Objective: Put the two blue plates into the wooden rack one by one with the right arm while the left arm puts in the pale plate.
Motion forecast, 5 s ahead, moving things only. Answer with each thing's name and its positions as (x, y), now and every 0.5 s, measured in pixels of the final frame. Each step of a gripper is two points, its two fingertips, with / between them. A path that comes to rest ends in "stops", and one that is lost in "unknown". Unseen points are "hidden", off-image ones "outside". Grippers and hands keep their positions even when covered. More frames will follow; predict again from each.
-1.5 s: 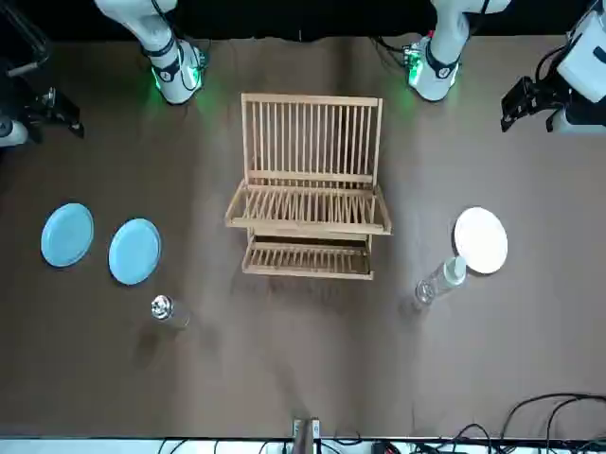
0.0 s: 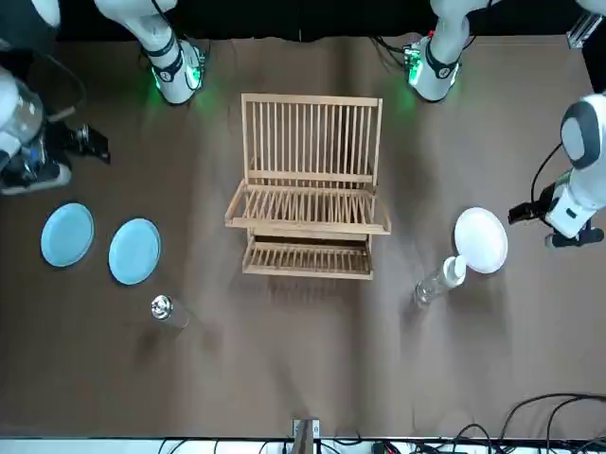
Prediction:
pale plate: (480, 240) (481, 240) (483, 240) (484, 239) (490, 199) (465, 149) (414, 121) (377, 129) (361, 140) (355, 145) (352, 150)
blue plate: (134, 251) (134, 251) (134, 251) (134, 251) (134, 251) (134, 251) (134, 251) (134, 251) (137, 248) (145, 216) (156, 175)
left gripper: (108, 155)/(107, 163) (112, 186)/(111, 194) (116, 218)/(115, 225) (120, 239)/(117, 248) (114, 254)/(113, 262) (113, 255)/(113, 263) (117, 251)/(115, 258) (120, 244)/(117, 251) (119, 242)/(117, 246) (124, 213)/(123, 217) (131, 174)/(130, 178)
right gripper: (508, 217)/(510, 223) (506, 223)/(507, 230) (503, 230)/(505, 237) (504, 230)/(505, 236) (516, 191)/(517, 196) (494, 145)/(495, 150) (443, 116)/(444, 122) (405, 121)/(406, 128) (388, 131)/(387, 138) (408, 142)/(408, 149) (441, 153)/(441, 161)

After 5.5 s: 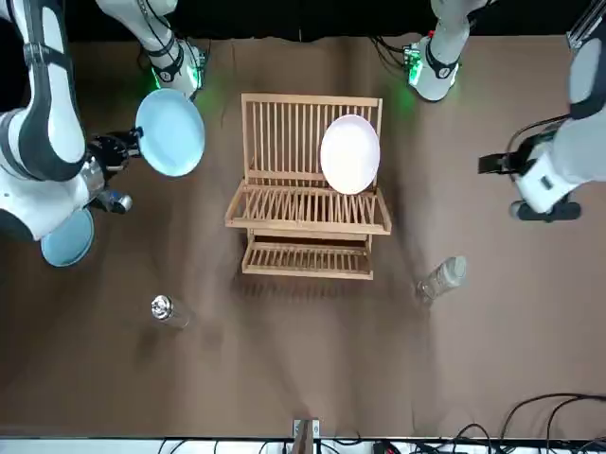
blue plate: (170, 132) (217, 129) (259, 147) (266, 150) (271, 152) stops
left gripper: (142, 131)/(141, 137) (188, 119)/(189, 127) (232, 131)/(233, 137) (240, 133)/(242, 142) (227, 145)/(228, 155) (182, 171)/(180, 181) (137, 197)/(132, 207) (81, 240)/(74, 243) (54, 246)/(50, 250) (49, 237)/(46, 242) (49, 237)/(47, 242)
right gripper: (479, 162)/(479, 171) (502, 168)/(503, 175) (525, 157)/(527, 166) (518, 158)/(520, 167) (514, 159)/(516, 167) (513, 159)/(515, 167) (512, 159)/(514, 167) (506, 165)/(508, 174) (504, 164)/(506, 172) stops

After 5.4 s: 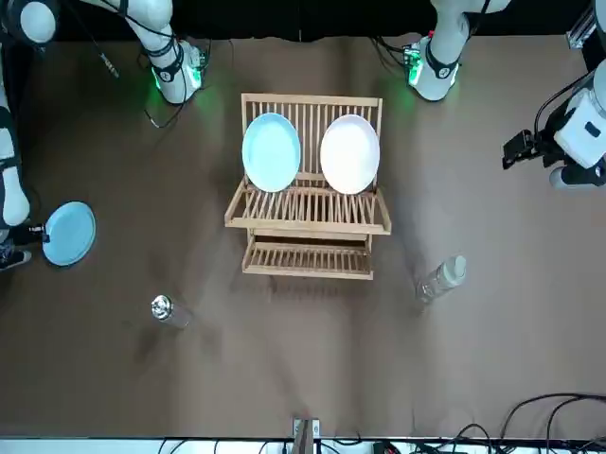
blue plate: (69, 234) (81, 231) (88, 213) (96, 188) (117, 158) (153, 138) (193, 129) (231, 130) (256, 127) (266, 126) (266, 129)
left gripper: (49, 237)/(47, 241) (61, 238)/(59, 241) (66, 222)/(64, 225) (72, 196)/(71, 199) (92, 163)/(91, 167) (126, 138)/(125, 144) (165, 126)/(165, 132) (204, 125)/(205, 131) (229, 120)/(231, 127) (239, 118)/(241, 126) (240, 120)/(242, 128)

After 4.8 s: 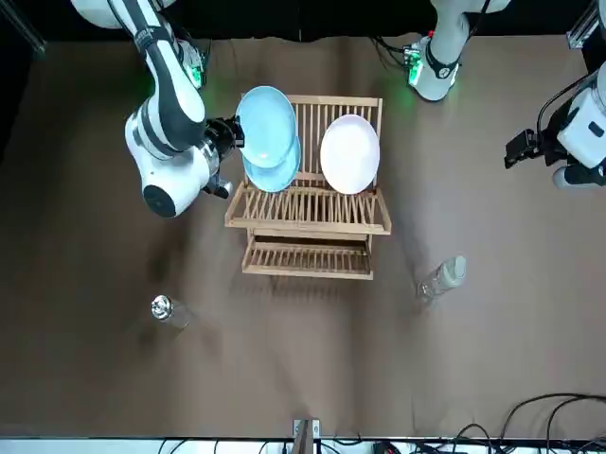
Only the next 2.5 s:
blue plate: (266, 127) (267, 131) (268, 146) (271, 155) stops
left gripper: (240, 118)/(241, 126) (241, 123)/(243, 130) (242, 124)/(245, 132) (237, 119)/(242, 134) (175, 154)/(171, 170) (123, 177)/(115, 185)

